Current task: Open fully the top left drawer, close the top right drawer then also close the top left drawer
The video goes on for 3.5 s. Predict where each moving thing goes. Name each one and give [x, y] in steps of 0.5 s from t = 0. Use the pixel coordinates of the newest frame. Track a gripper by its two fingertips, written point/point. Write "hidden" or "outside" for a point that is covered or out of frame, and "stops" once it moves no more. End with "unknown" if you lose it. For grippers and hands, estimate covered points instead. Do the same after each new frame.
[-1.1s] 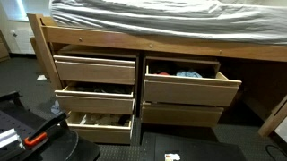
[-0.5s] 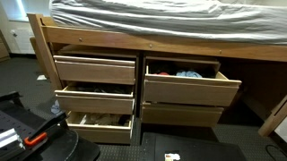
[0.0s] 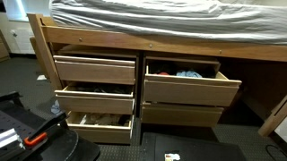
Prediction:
gripper: [3, 11]/outside [5, 23]/[3, 21] [18, 40]/[25, 33] [20, 45]/[29, 36] [25, 50]/[36, 40] [26, 48]/[36, 39] [25, 59]/[34, 51] [58, 69]/[60, 60]

